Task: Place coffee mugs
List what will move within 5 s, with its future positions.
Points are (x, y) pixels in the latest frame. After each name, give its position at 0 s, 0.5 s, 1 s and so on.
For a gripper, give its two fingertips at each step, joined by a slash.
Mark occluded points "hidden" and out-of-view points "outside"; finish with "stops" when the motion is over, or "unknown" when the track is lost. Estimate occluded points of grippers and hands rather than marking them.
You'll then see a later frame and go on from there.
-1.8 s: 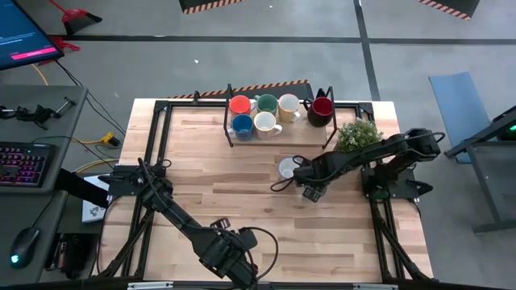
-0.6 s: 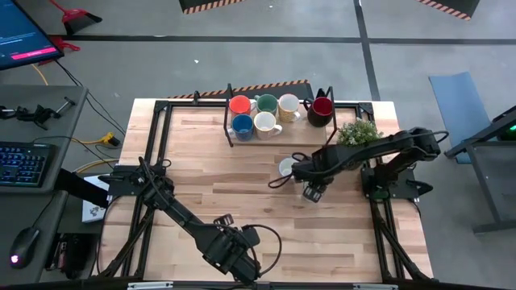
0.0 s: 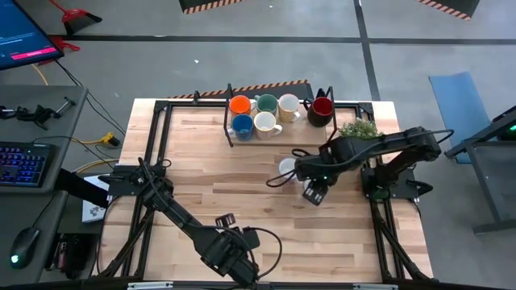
white patterned mug: (289, 170) (289, 170) (289, 170) (289, 170) (289, 170) (289, 170) (289, 170) (289, 170) (284, 169) (290, 146) (292, 134)
robot's left gripper: (239, 238)/(241, 246) (239, 236)/(239, 245) (221, 196)/(224, 204) (213, 169)/(216, 177) stops
robot's right gripper: (316, 190)/(321, 184) (325, 194)/(328, 186) (298, 175)/(300, 167) (284, 163)/(286, 156) (288, 162)/(290, 155) (291, 161)/(292, 154) (291, 167)/(293, 161) (290, 168)/(291, 165) (285, 165)/(285, 165) (294, 139)/(294, 139) (299, 124)/(299, 124)

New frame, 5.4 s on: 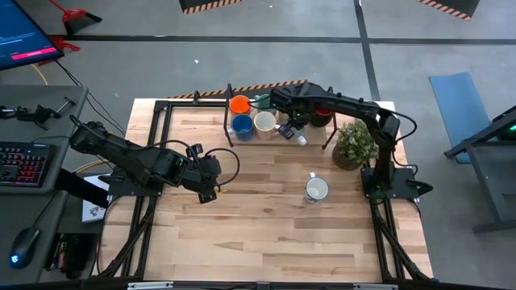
robot's right gripper: (299, 124)/(299, 124) (301, 121)/(301, 121) (300, 122)/(300, 122) (299, 123)/(299, 123) (298, 126)/(298, 126) (297, 123)/(298, 123) (299, 125)/(301, 121) (302, 123)/(306, 119) (303, 120)/(307, 116) (284, 121)/(287, 117) (282, 120)/(285, 116)

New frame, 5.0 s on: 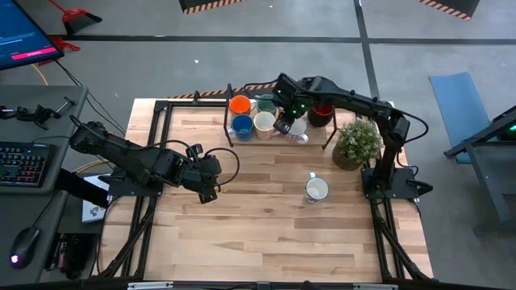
white patterned mug: (296, 130) (296, 130) (296, 130) (296, 130) (296, 130) (296, 130) (296, 130) (299, 131) (304, 131) (310, 131) (310, 131)
robot's right gripper: (282, 120)/(285, 116) (284, 119)/(285, 117) (283, 122)/(283, 120) (281, 123)/(282, 122) (282, 123)/(283, 122) (283, 124)/(283, 123) (282, 125)/(282, 124) (285, 126)/(285, 125) (289, 126)/(290, 125) (296, 125)/(297, 124) (294, 129)/(295, 127)

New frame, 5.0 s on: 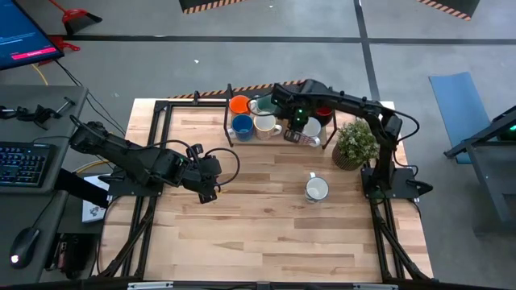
robot's right gripper: (294, 129)/(295, 127) (298, 128)/(299, 127) (296, 131)/(296, 129) (301, 131)/(301, 130) (301, 131)/(301, 130) (301, 131)/(301, 130) (303, 130)/(304, 129) (305, 131)/(306, 129) (297, 133)/(297, 131) (305, 148)/(305, 146) (302, 167)/(302, 165)

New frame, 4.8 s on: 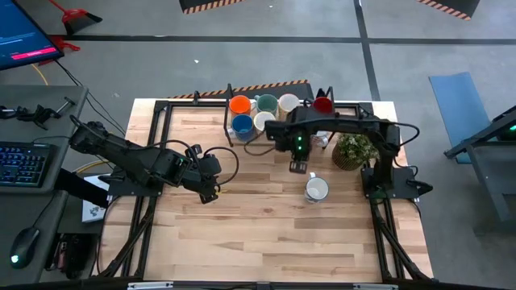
robot's right gripper: (302, 159)/(303, 157) (303, 178)/(303, 177) (309, 186)/(309, 185) (318, 181)/(319, 179) (317, 172)/(318, 170) (327, 167)/(328, 165) (347, 183)/(348, 181) (350, 176)/(351, 175) (337, 177)/(342, 173) (330, 182)/(336, 178) (330, 173)/(334, 168)

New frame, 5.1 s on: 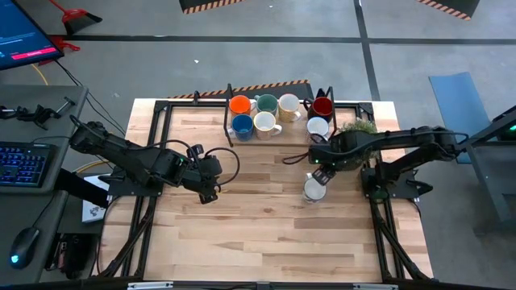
white mug with dark rim: (314, 190) (314, 190) (314, 190) (314, 190) (314, 190) (313, 190) (309, 191) (304, 173) (299, 143) (295, 130) (293, 130)
robot's right gripper: (327, 171)/(332, 167) (320, 174)/(324, 169) (316, 182)/(320, 176) (314, 183)/(317, 177) (314, 182)/(317, 176) (313, 186)/(316, 179) (307, 186)/(309, 181) (298, 176)/(298, 176) (298, 136)/(298, 136) (295, 124)/(295, 124) (294, 125)/(294, 125)

